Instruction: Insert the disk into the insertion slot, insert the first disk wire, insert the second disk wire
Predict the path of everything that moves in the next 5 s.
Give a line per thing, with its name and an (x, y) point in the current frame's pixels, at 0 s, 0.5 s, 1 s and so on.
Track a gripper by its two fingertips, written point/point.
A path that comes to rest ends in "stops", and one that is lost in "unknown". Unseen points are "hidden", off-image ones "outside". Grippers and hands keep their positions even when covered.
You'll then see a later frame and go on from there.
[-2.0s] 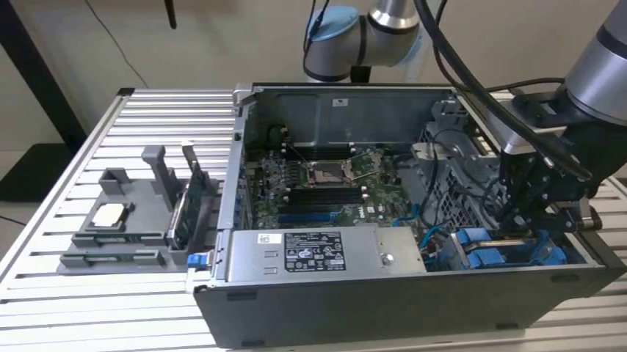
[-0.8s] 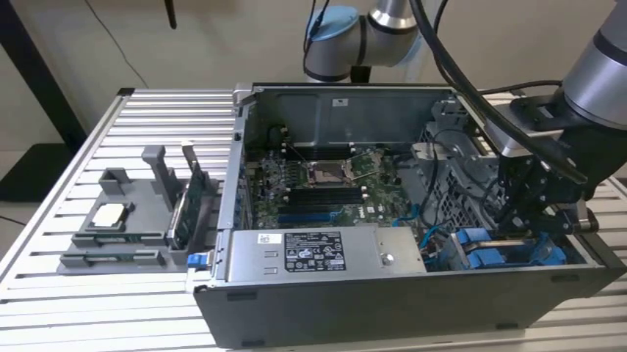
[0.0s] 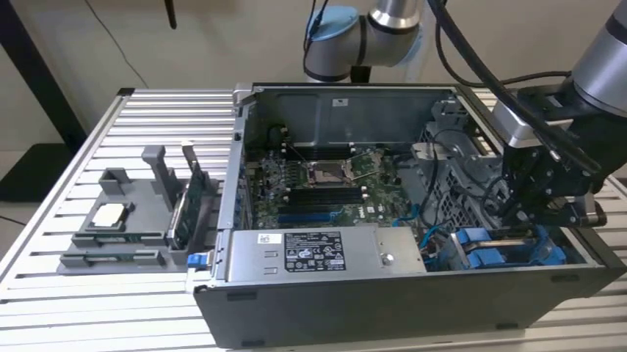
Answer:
gripper: (507, 217)/(510, 221) (510, 219)/(512, 223) (509, 219)/(512, 223) (509, 220)/(511, 224) (508, 220)/(510, 224) (507, 221)/(509, 225) (506, 221)/(508, 225) (505, 223)/(507, 227) (505, 221)/(508, 227) (510, 210)/(516, 220) (516, 201)/(523, 211)

